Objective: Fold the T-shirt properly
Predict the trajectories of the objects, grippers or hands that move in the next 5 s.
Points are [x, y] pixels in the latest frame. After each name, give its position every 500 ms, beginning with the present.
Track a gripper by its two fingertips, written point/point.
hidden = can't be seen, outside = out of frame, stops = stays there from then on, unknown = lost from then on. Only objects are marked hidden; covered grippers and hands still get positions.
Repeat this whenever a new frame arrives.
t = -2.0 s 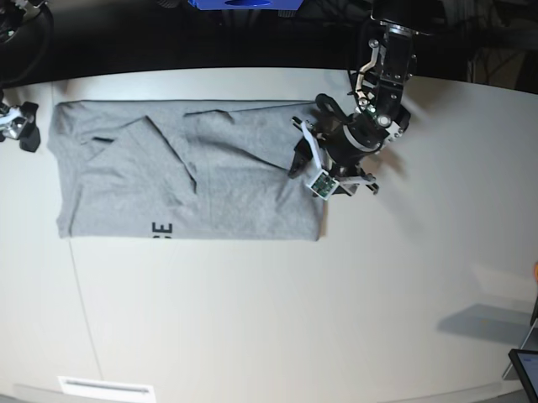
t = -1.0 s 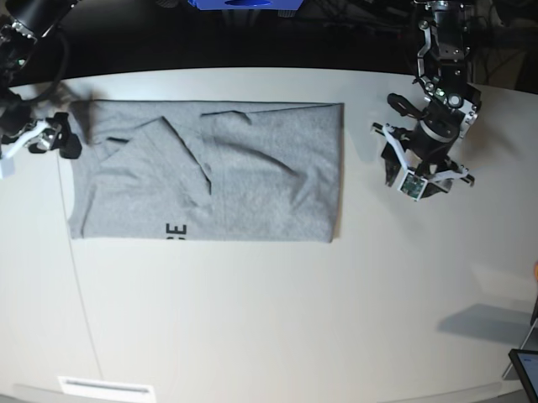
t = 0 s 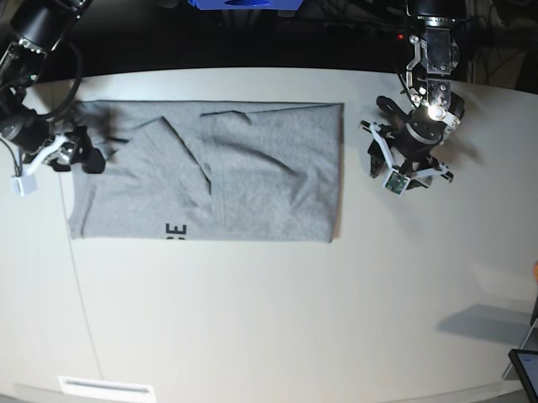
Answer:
grey T-shirt with black lettering: [207, 171] [207, 171] [207, 171] [207, 171] [207, 171] [208, 171] [208, 173] [210, 174] [220, 174] [228, 176] [240, 176]
robot's left gripper: [395, 182]/[374, 170] [387, 174]/[387, 173] [378, 179]/[377, 178] [350, 178]/[350, 178] [349, 180]/[349, 180] [347, 180]/[347, 180] [337, 180]/[337, 180] [335, 180]/[335, 180] [305, 183]/[305, 183] [299, 190]/[299, 189] [299, 192]/[299, 191]
robot's right gripper: [98, 169]/[71, 165] [99, 172]/[71, 169] [116, 177]/[88, 176] [117, 177]/[90, 176] [128, 176]/[104, 176] [115, 173]/[114, 173] [107, 182]/[105, 182] [111, 183]/[109, 184] [142, 190]/[140, 191] [159, 190]/[157, 191] [203, 186]/[201, 187]

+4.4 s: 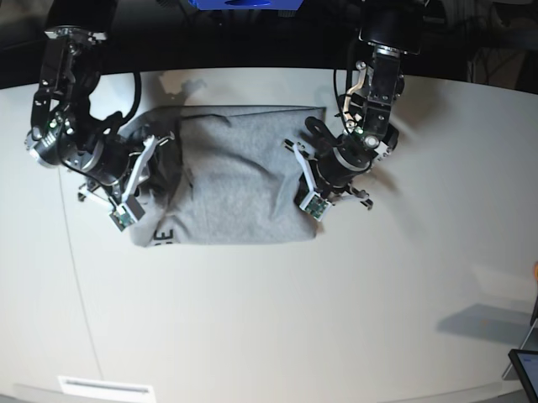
grey T-shirt with black lettering: [226, 176] [238, 176] [247, 176] [254, 177] [256, 177] [259, 177] [261, 176] [261, 174] [261, 173] stops
robot's left gripper: [299, 189]/[298, 189] [299, 192]/[299, 191] [299, 192]/[299, 191] [301, 190]/[301, 190] [332, 182]/[332, 182] [339, 176]/[339, 176] [402, 159]/[402, 159] [409, 153]/[408, 152] [409, 153]/[408, 152] [441, 139]/[441, 139] [438, 138]/[438, 138]
robot's right gripper: [161, 190]/[159, 191] [189, 188]/[187, 189] [224, 182]/[222, 183] [255, 181]/[253, 182] [255, 181]/[253, 182] [277, 172]/[275, 173] [276, 178]/[274, 179] [296, 168]/[288, 173] [308, 165]/[296, 172] [267, 164]/[252, 169] [285, 167]/[257, 172]

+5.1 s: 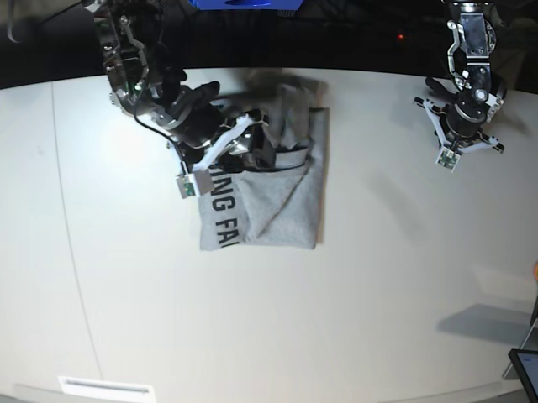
robot's right gripper: [271, 164]/[244, 168] [253, 169]/[230, 169] [254, 166]/[230, 165] [261, 171]/[239, 172] [256, 169]/[243, 169] [284, 172]/[282, 172] [289, 193]/[287, 194] [303, 211]/[301, 212] [326, 212]/[324, 212] [327, 218]/[324, 219] [330, 230]/[321, 235]

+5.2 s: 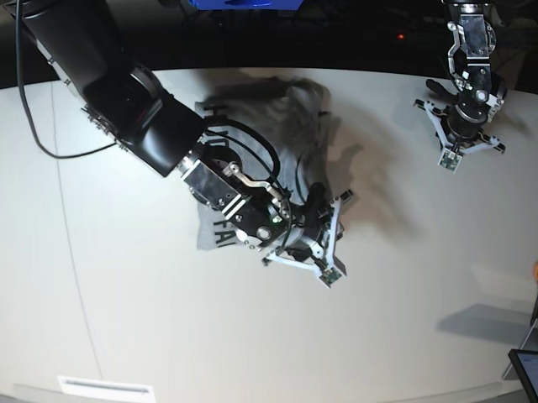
grey T-shirt with black lettering: [265, 169] [265, 170] [265, 170] [265, 170] [265, 170] [265, 170] [263, 175] [257, 188] [256, 207] stops
robot's left gripper: [439, 139]/[439, 139] [439, 139]/[438, 139] [426, 150]/[426, 150] [414, 116]/[414, 115] [379, 77]/[379, 77] [319, 78]/[319, 78] [315, 107]/[315, 106] [323, 147]/[323, 146] [338, 205]/[338, 204] [382, 233]/[382, 233] [428, 150]/[428, 149]
robot's right gripper: [334, 235]/[323, 242] [308, 259]/[296, 267] [261, 190]/[247, 194] [229, 184]/[228, 184] [186, 221]/[185, 221] [171, 213]/[171, 213] [148, 175]/[148, 175] [197, 135]/[196, 135] [267, 117]/[267, 118] [206, 149]/[206, 149] [216, 239]/[204, 244]

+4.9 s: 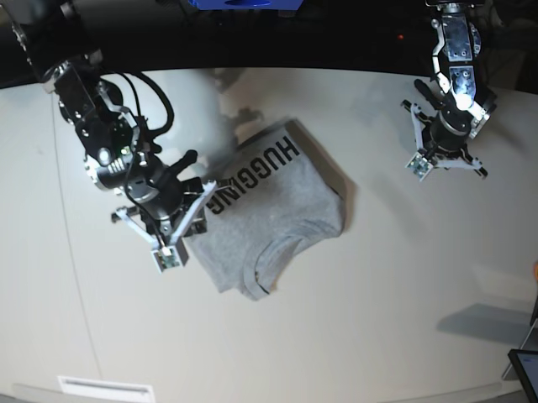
grey T-shirt with black lettering: [256, 208] [256, 208] [256, 208] [256, 208] [256, 208] [256, 208] [256, 208] [256, 210] [254, 214] [253, 219] [252, 220]
robot's left gripper: [426, 161]/[426, 161] [431, 135]/[430, 135] [430, 134]/[429, 134] [427, 132]/[426, 132] stops
robot's right gripper: [197, 225]/[188, 227] [255, 272]/[242, 280] [259, 281]/[236, 295] [250, 289]/[217, 306] [264, 275]/[240, 290] [259, 277]/[235, 291] [252, 277]/[229, 290] [244, 283]/[240, 285] [243, 285]/[242, 286] [239, 299]/[238, 300] [245, 291]/[234, 297]

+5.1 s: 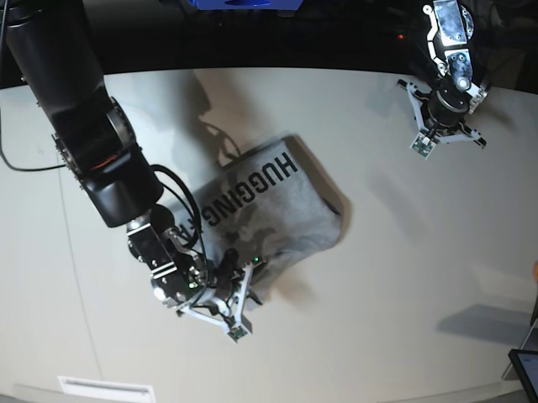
grey T-shirt with black lettering: [252, 220] [248, 226] [241, 235] [241, 235] [243, 233] [247, 231] [246, 231] [241, 231] stops
robot's left gripper: [425, 132]/[425, 132] [425, 132]/[425, 131] [425, 131]/[425, 131] [414, 163]/[414, 162] [368, 212]/[368, 212] [351, 221]/[351, 221] [323, 237]/[323, 237] [321, 260]/[320, 259] [328, 265]/[328, 265] [366, 199]/[366, 199] [350, 188]/[350, 187]
robot's right gripper: [244, 294]/[238, 297] [229, 307]/[228, 308] [213, 318]/[212, 318] [225, 300]/[212, 306] [220, 260]/[220, 260] [222, 229]/[222, 229] [222, 228]/[222, 228] [216, 227]/[216, 228] [216, 221]/[216, 221] [163, 277]/[162, 277] [143, 228]/[143, 228]

